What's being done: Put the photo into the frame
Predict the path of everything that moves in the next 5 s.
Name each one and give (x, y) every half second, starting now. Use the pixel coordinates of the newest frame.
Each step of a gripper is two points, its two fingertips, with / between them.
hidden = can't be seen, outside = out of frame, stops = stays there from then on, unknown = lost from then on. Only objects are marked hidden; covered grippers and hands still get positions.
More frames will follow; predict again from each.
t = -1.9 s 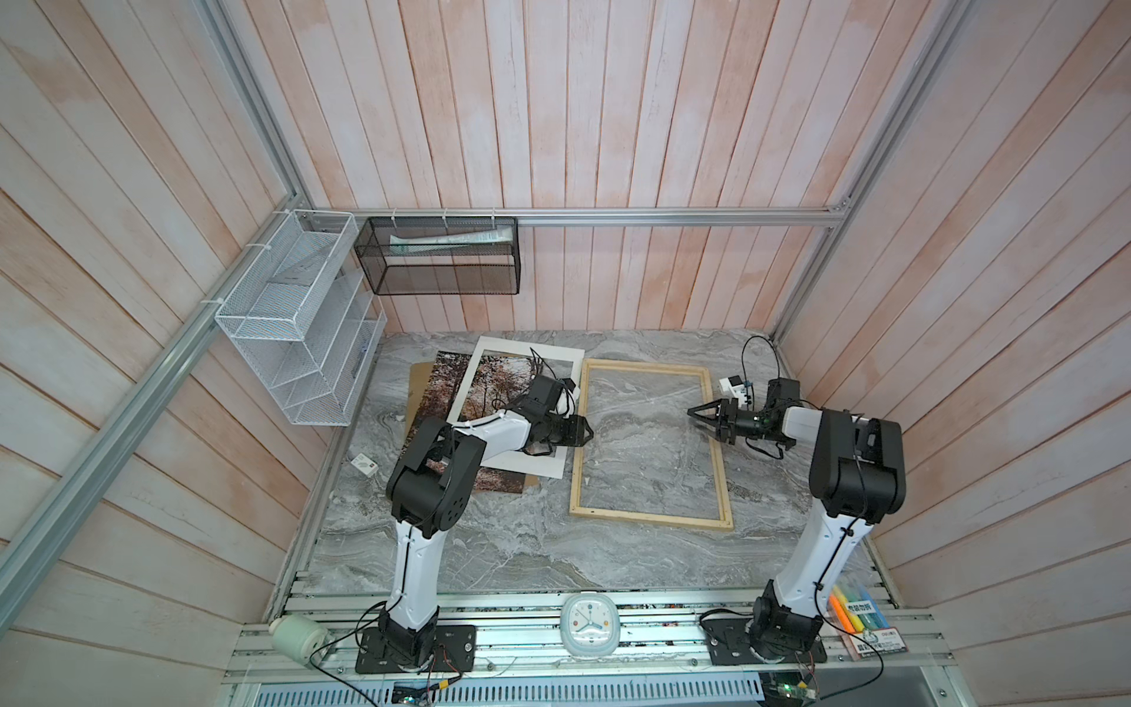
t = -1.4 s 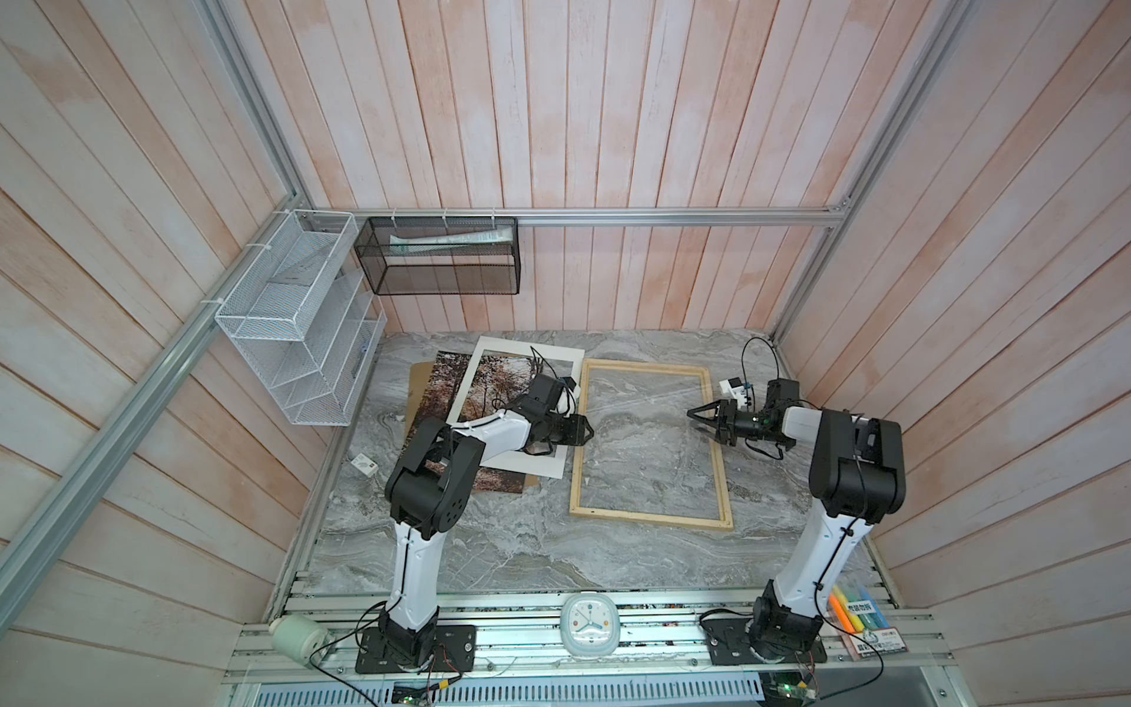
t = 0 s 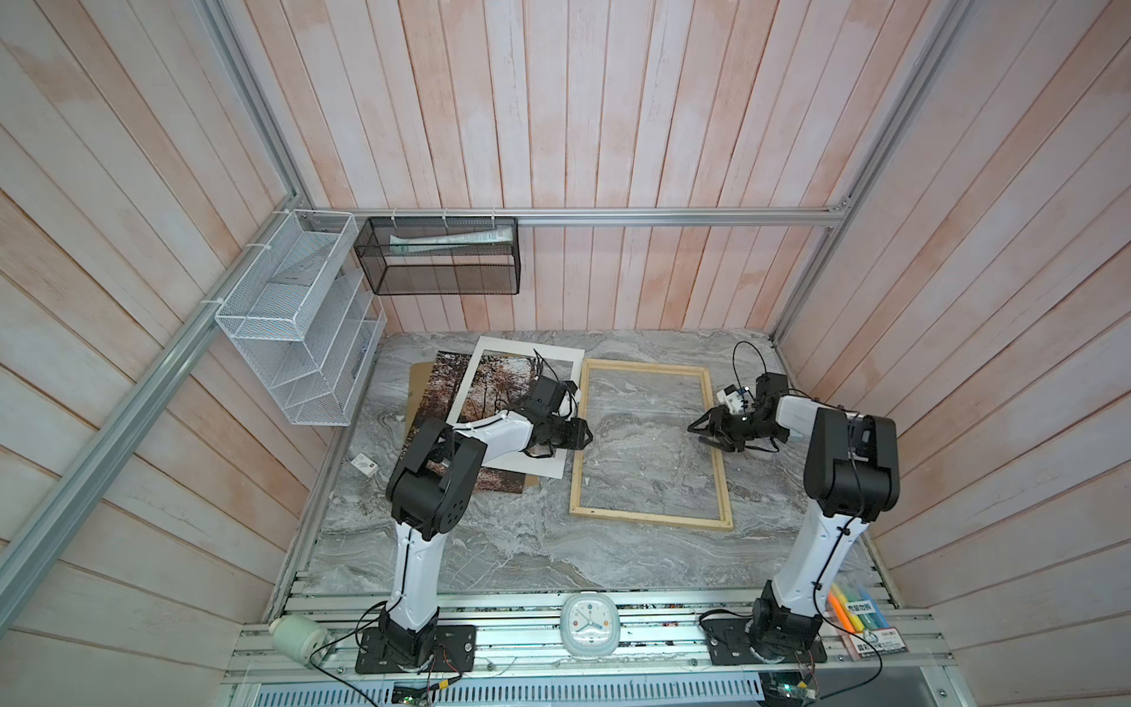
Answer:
robot's right gripper: (688, 429)/(698, 439) (690, 430)/(703, 440) (693, 431)/(707, 440) (698, 428)/(712, 437) (701, 427)/(716, 436) (701, 428)/(716, 437) (704, 429)/(721, 437) (707, 430)/(724, 438) stops

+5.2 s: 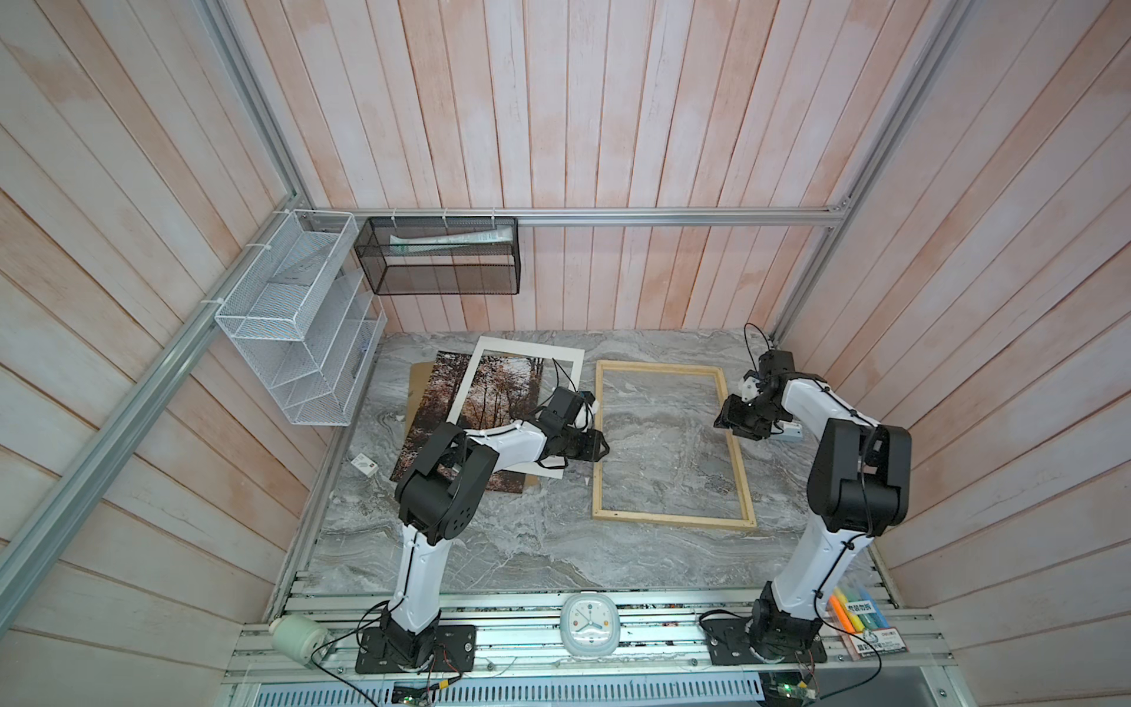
robot's left gripper: (594, 449)/(609, 450) (554, 417)/(572, 417) (510, 431)/(528, 427) (513, 448)/(529, 444) (516, 450)/(532, 446) (510, 457)/(527, 453) (514, 464)/(530, 460) stops
robot's right gripper: (715, 425)/(732, 432) (701, 408)/(717, 417) (595, 398)/(610, 407) (559, 426)/(573, 435) (564, 440)/(579, 451) (561, 462)/(577, 472) (558, 469)/(573, 481) (556, 468)/(570, 480) (551, 458)/(564, 471) (560, 463)/(575, 475) (563, 462)/(578, 473)

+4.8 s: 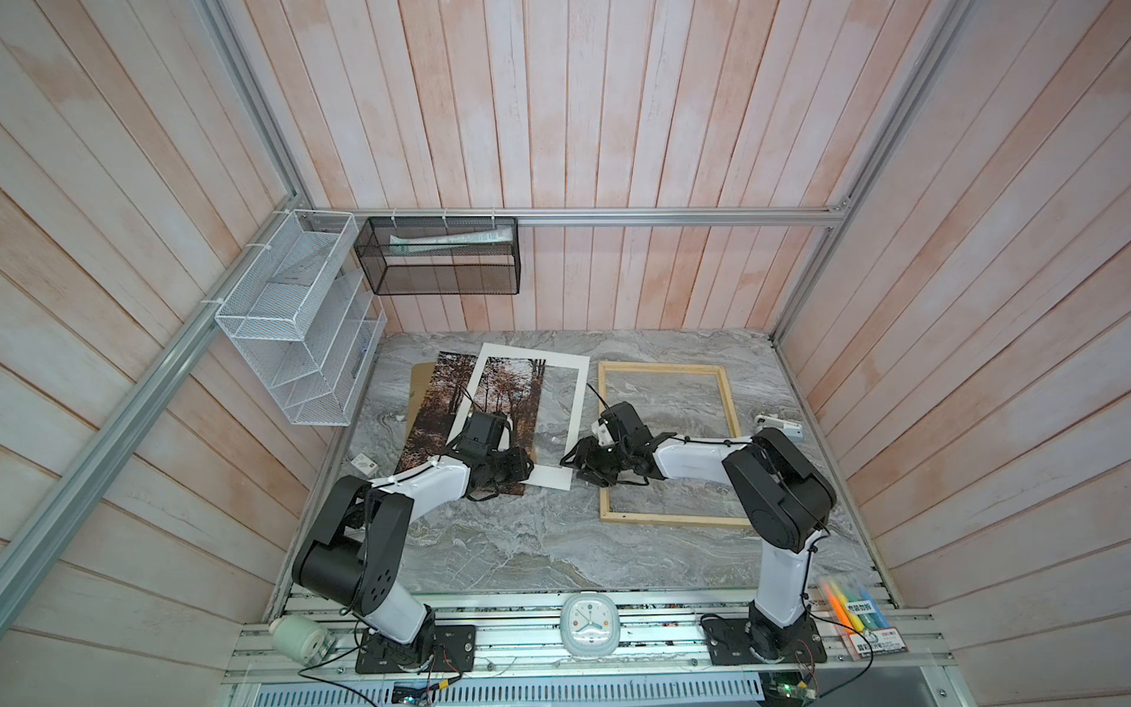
white mat board: (520, 414) (519, 414) (518, 414) (516, 413) (510, 411) (505, 410) (503, 410) (502, 410) (501, 410) (503, 410) (534, 386)
robot's left gripper: (517, 469)/(533, 466) (518, 471)/(534, 468) (519, 469)/(535, 466) (519, 469)/(535, 466) (519, 469)/(535, 466) (519, 469)/(535, 466) (520, 468)/(535, 466) (521, 468)/(536, 466) (521, 468)/(536, 466) (515, 458)/(531, 456) (549, 461)/(565, 461)
robot's right gripper: (562, 463)/(577, 474) (562, 462)/(577, 474) (558, 461)/(572, 472) (557, 457)/(569, 470) (553, 450)/(563, 463) (550, 449)/(559, 461) (546, 447)/(553, 456) (541, 456)/(547, 462) (548, 461)/(548, 461) (550, 459)/(551, 459) (582, 416)/(582, 416)

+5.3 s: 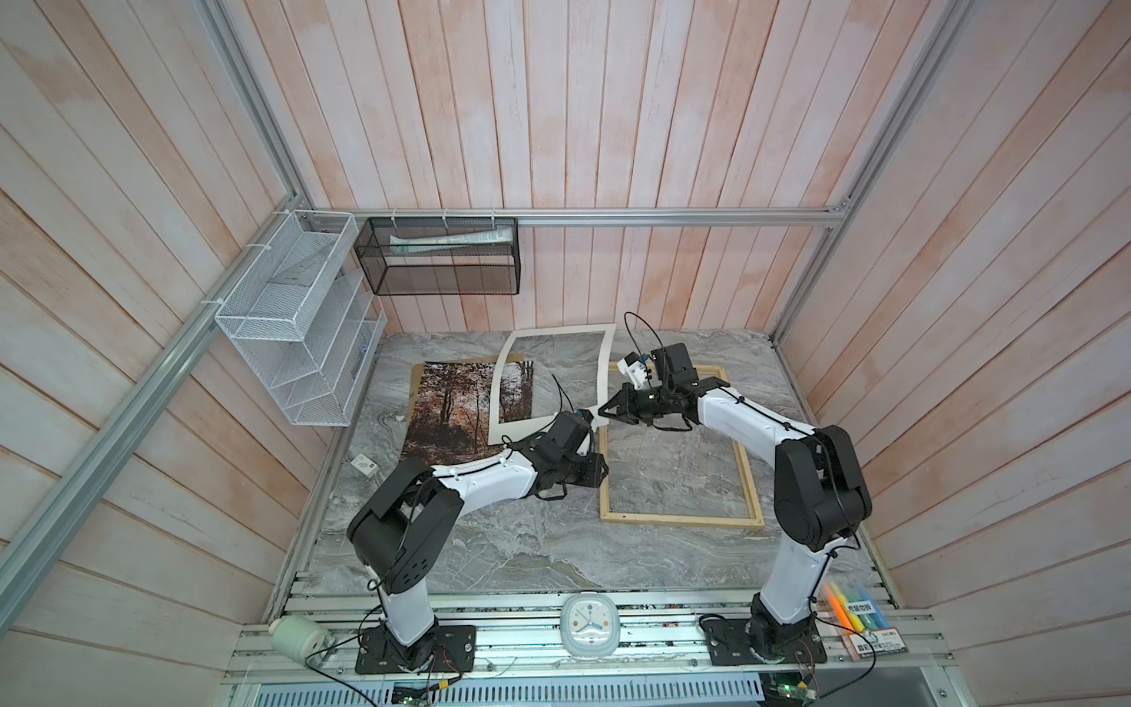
white mat board: (551, 380) (578, 400) (604, 419) (630, 434) (647, 430) (652, 427) (655, 429) (659, 432) (663, 435) stops
robot's left gripper: (589, 468)/(607, 471) (592, 476)/(609, 477) (579, 469)/(598, 472) (557, 456)/(576, 456) (565, 471)/(583, 472) (585, 477)/(602, 479) (597, 479)/(606, 480) (602, 482)/(603, 482) (605, 482)/(606, 482) stops
robot's right gripper: (599, 412)/(599, 412) (625, 418)/(625, 418) (656, 445)/(657, 445) (690, 493)/(690, 493) (707, 495)/(707, 495) (715, 485)/(716, 485) (721, 483)/(724, 484) (718, 481)/(732, 485) (730, 468)/(752, 478) (745, 455)/(767, 467) (740, 455)/(761, 467)

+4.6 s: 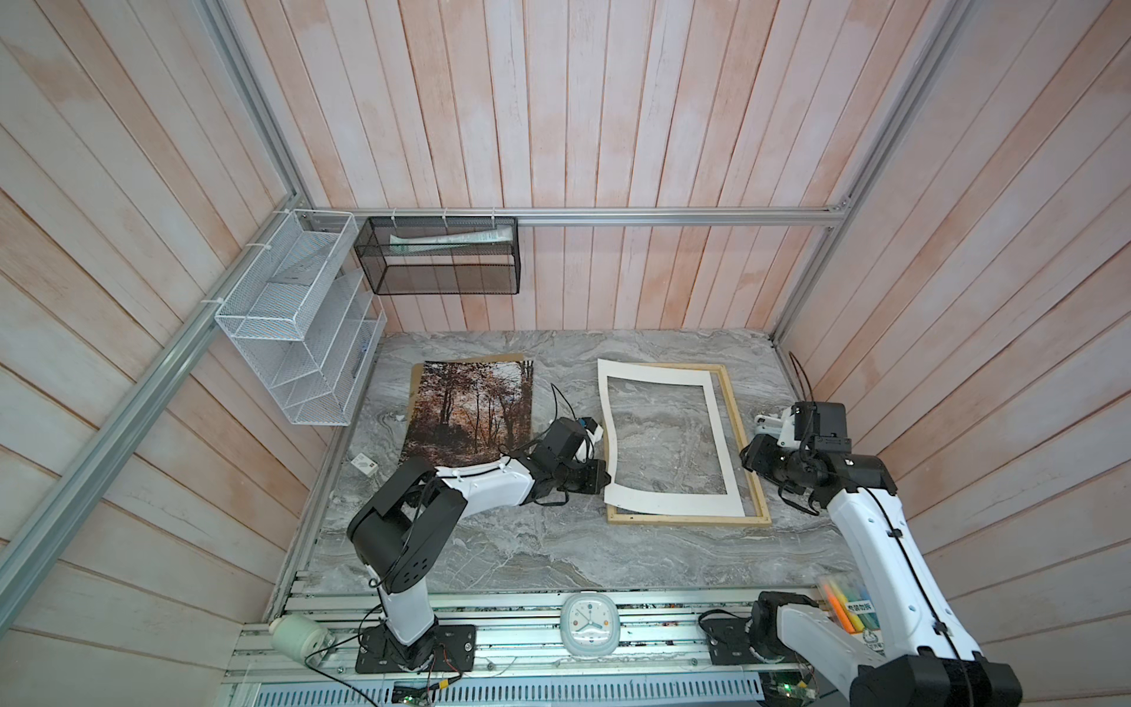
wooden picture frame: (675, 442) (675, 442) (675, 442) (675, 442) (675, 442) (674, 442) (673, 442) (661, 441) (646, 446) (639, 446) (634, 447)
white mat board: (666, 437) (670, 438) (675, 440) (675, 442) (675, 442) (674, 442) (673, 442) (661, 441) (646, 446) (639, 446) (634, 447)
robot's left gripper: (609, 480)/(610, 480) (612, 482)/(613, 482) (617, 484)/(620, 484) (612, 483)/(627, 484) (605, 466)/(622, 468) (604, 448)/(620, 451) (597, 445)/(608, 446) (583, 443)/(592, 443) (567, 444)/(576, 443) (562, 448)/(570, 447) (560, 452)/(568, 451)
robot's right gripper: (743, 453)/(765, 466) (738, 457)/(760, 469) (735, 454)/(756, 467) (734, 452)/(755, 465) (733, 454)/(754, 466) (732, 454)/(752, 466) (731, 454)/(752, 466) (731, 454)/(751, 466) (722, 466)/(738, 477) (704, 474)/(716, 483) (697, 439)/(705, 446)

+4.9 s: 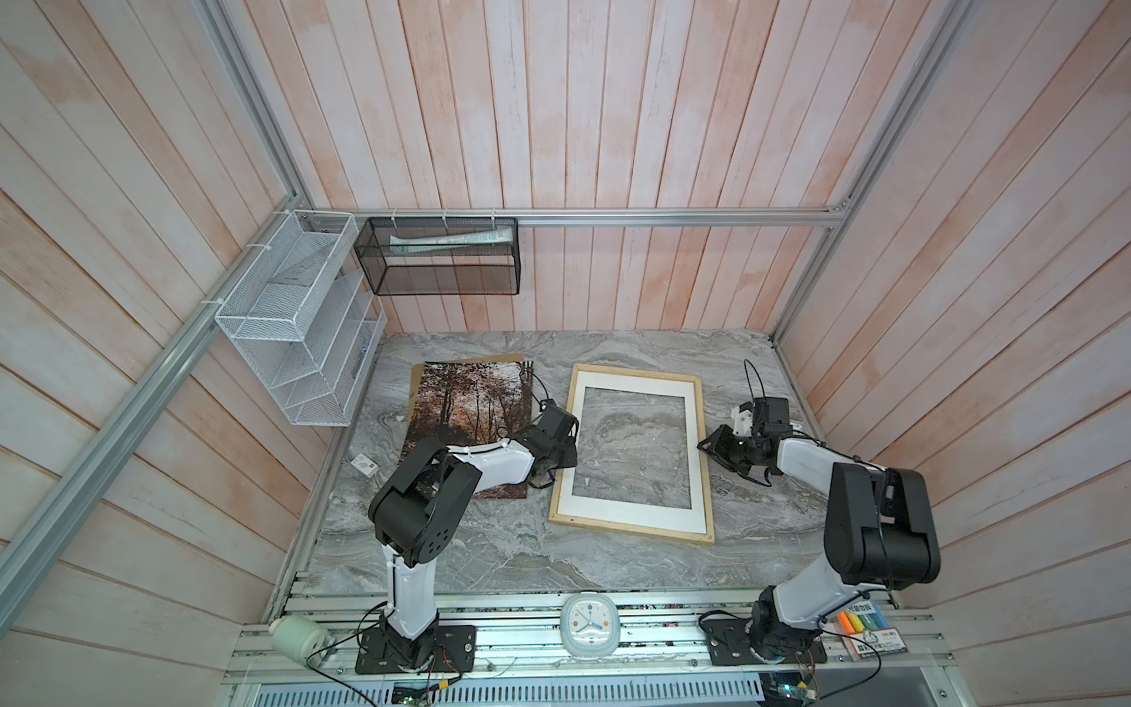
robot's left gripper: (560, 452)/(568, 451) (557, 455)/(572, 453) (559, 457)/(571, 456) (559, 458)/(570, 457) (561, 459)/(569, 458) (565, 460)/(572, 459) (562, 452)/(574, 451) (549, 449)/(568, 448) (520, 439)/(540, 440) (512, 479)/(533, 482) (509, 488)/(528, 490)
robot's right gripper: (699, 446)/(707, 452) (691, 439)/(702, 445) (677, 508)/(690, 515) (677, 502)/(692, 510) (709, 480)/(726, 491) (708, 479)/(714, 482) (702, 463)/(710, 467) (703, 445)/(718, 453) (702, 443)/(717, 452) (676, 451)/(691, 458) (671, 450)/(686, 457)

